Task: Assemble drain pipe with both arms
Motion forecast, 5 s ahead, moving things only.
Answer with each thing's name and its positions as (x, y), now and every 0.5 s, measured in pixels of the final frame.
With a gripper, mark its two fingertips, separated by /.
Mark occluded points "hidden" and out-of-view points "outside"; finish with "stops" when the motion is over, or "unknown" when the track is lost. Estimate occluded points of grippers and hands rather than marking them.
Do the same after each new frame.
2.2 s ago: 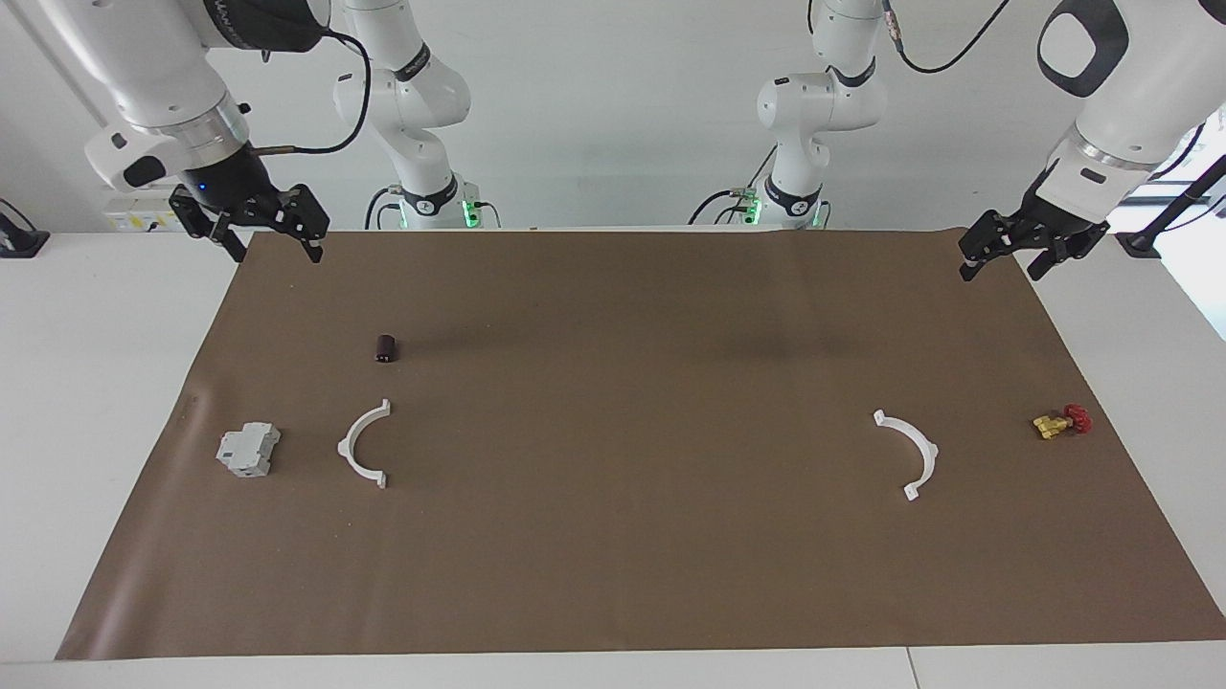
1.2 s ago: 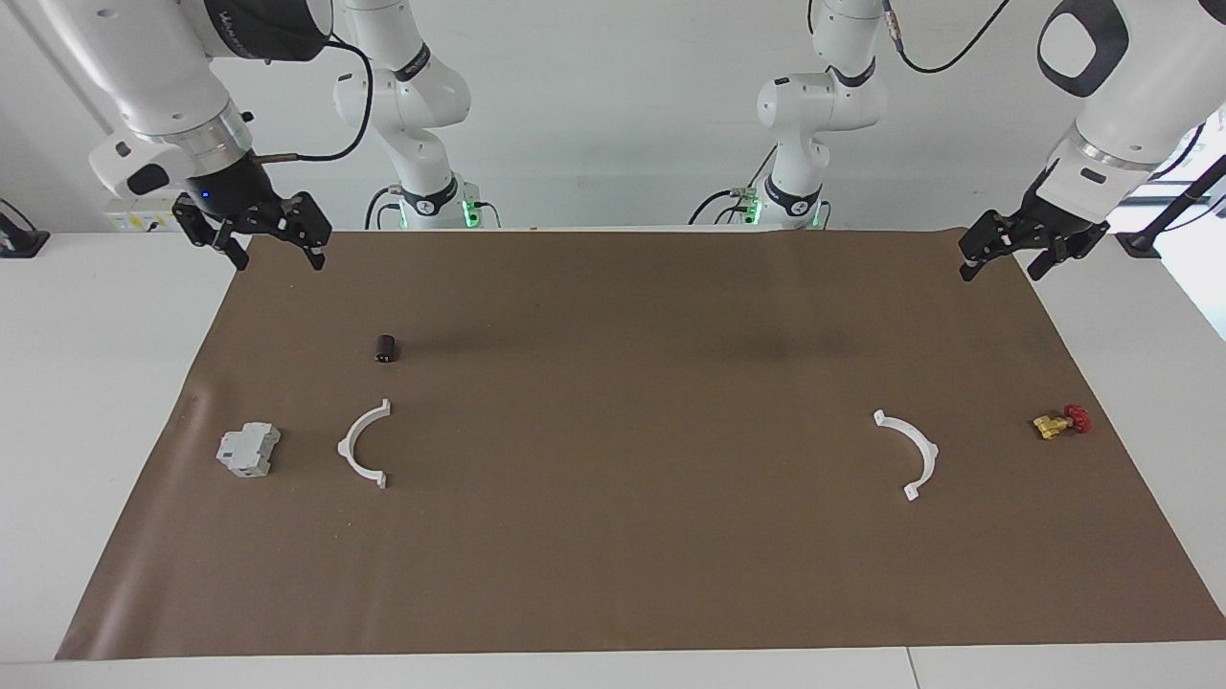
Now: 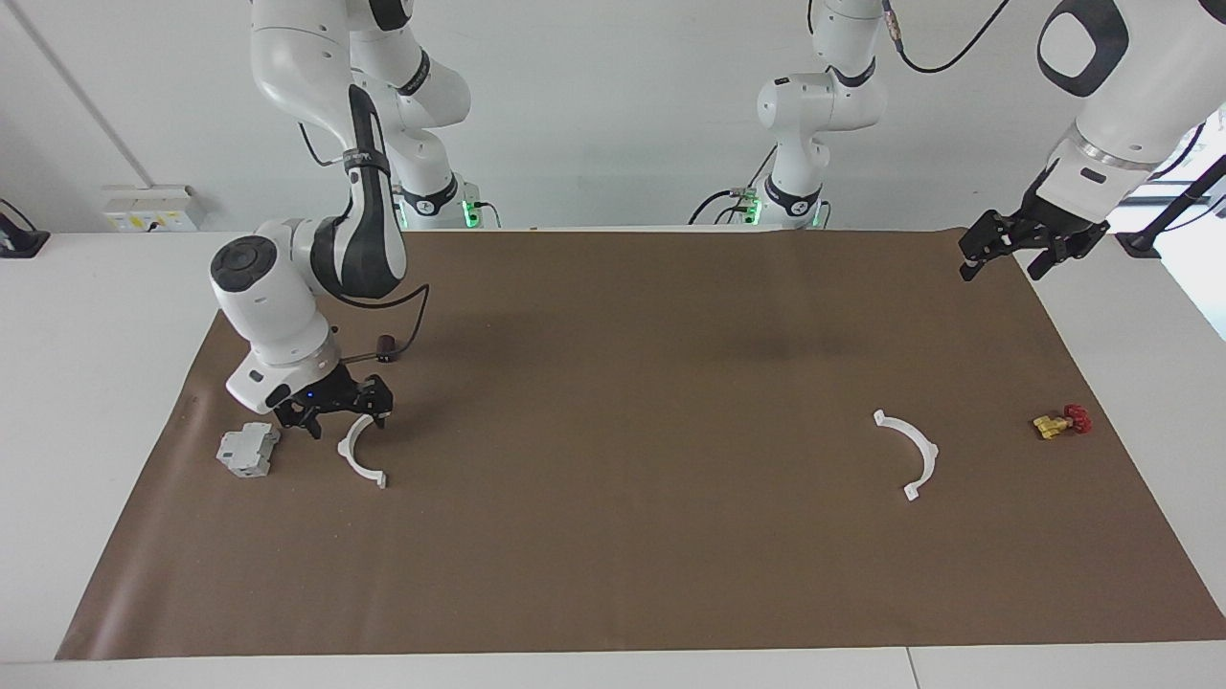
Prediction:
white half-ring pipe clamp: (362, 442) (362, 442) (362, 442) (362, 442) (404, 434) (460, 423) (572, 413) (619, 419) stops
white half-ring pipe clamp: (910, 454) (910, 454) (910, 454) (910, 454) (910, 454) (910, 454) (915, 451) (923, 445) (929, 436) (894, 431) (834, 429)
robot's left gripper: (971, 275)/(1034, 273) (972, 281)/(1035, 279) (951, 332)/(1011, 330) (927, 397)/(983, 394) (912, 434)/(964, 430) (920, 449)/(955, 445) (931, 449)/(943, 448) (936, 449)/(947, 448) (945, 429)/(957, 428) (901, 428)/(913, 425) (809, 421)/(821, 418)
robot's right gripper: (325, 445)/(382, 433) (324, 454)/(369, 443) (328, 453)/(364, 444) (333, 453)/(362, 445) (344, 453)/(357, 449) (414, 436)/(427, 433) (567, 410)/(580, 409) (600, 425)/(613, 424) stops

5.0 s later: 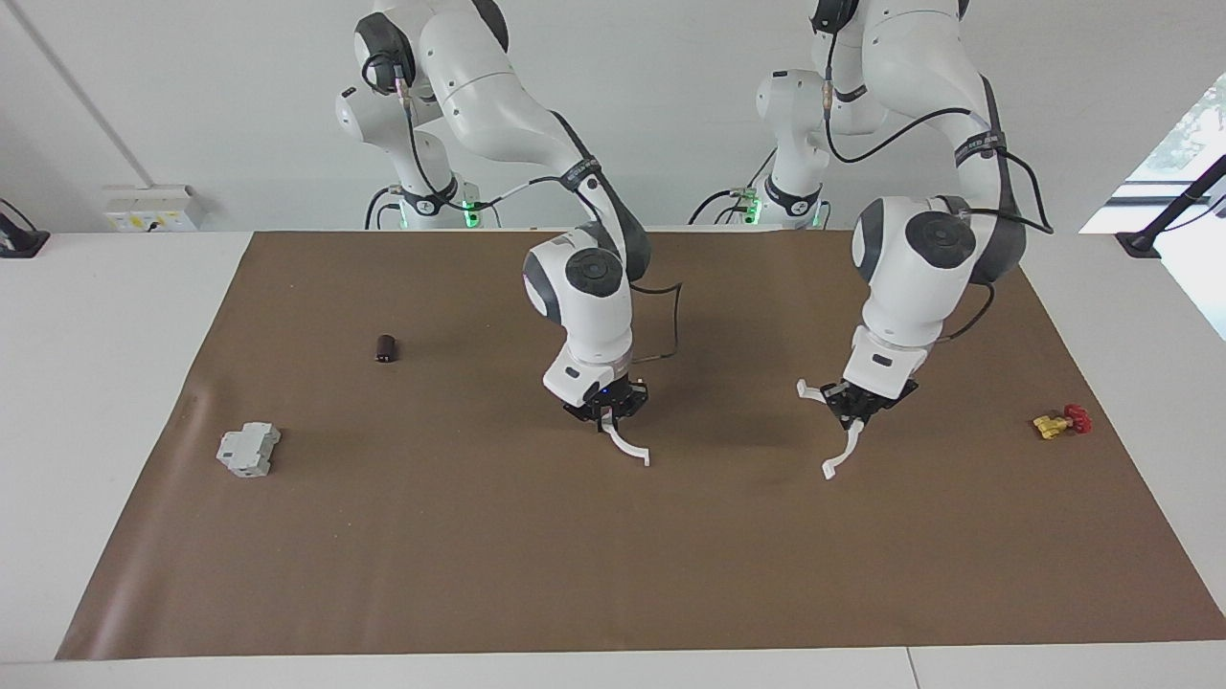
white half-ring pipe clamp: (833, 429) (722, 438) (691, 435) (680, 432) (667, 428) stops
robot's left gripper: (808, 421)/(820, 418) (735, 435)/(747, 432) (701, 433)/(712, 431) (686, 429)/(697, 427) (676, 422)/(687, 421) (676, 422)/(687, 420) (679, 425)/(690, 423) (678, 427)/(689, 425) (675, 427)/(691, 425) (666, 430)/(716, 421) (776, 430)/(830, 418)
robot's right gripper: (597, 430)/(617, 428) (513, 427)/(573, 422) (364, 359)/(431, 357) (275, 276)/(345, 276) (275, 278)/(345, 280) (269, 267)/(339, 269) (260, 271)/(330, 274) (238, 268)/(306, 273) stops

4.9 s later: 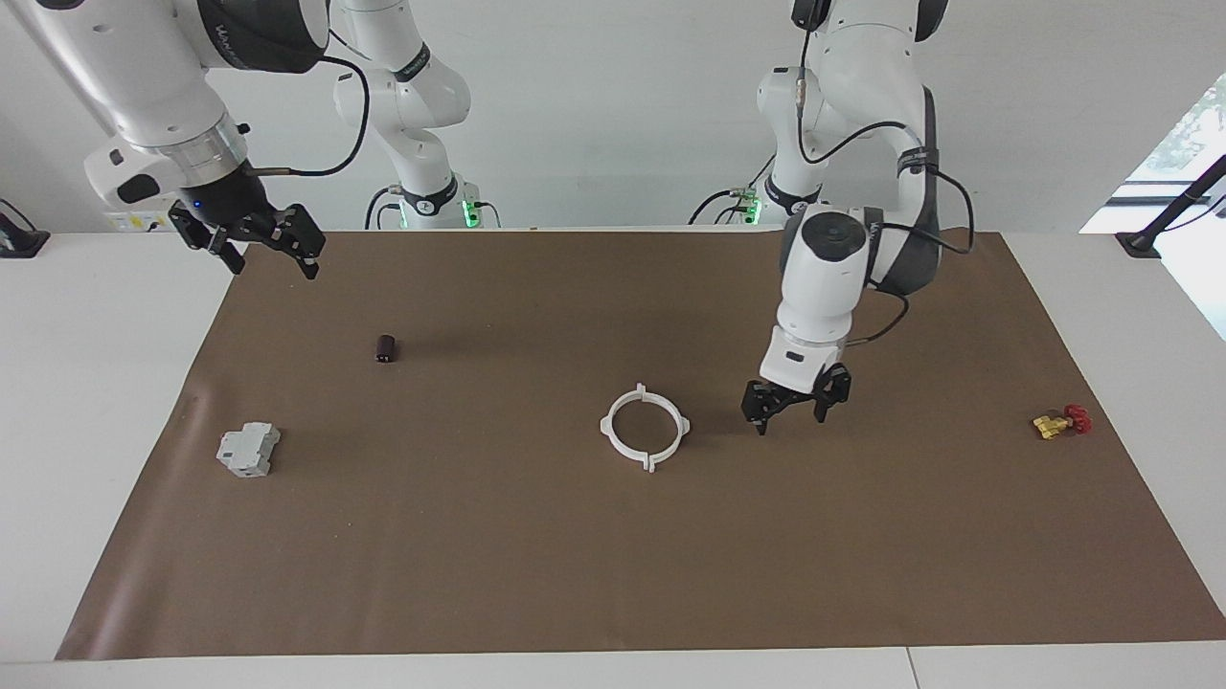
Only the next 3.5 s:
robot's left gripper: (759, 432)/(812, 420) (848, 413)/(904, 402) (927, 361)/(985, 351) (1006, 299)/(1064, 288) (1007, 287)/(1066, 277) stops

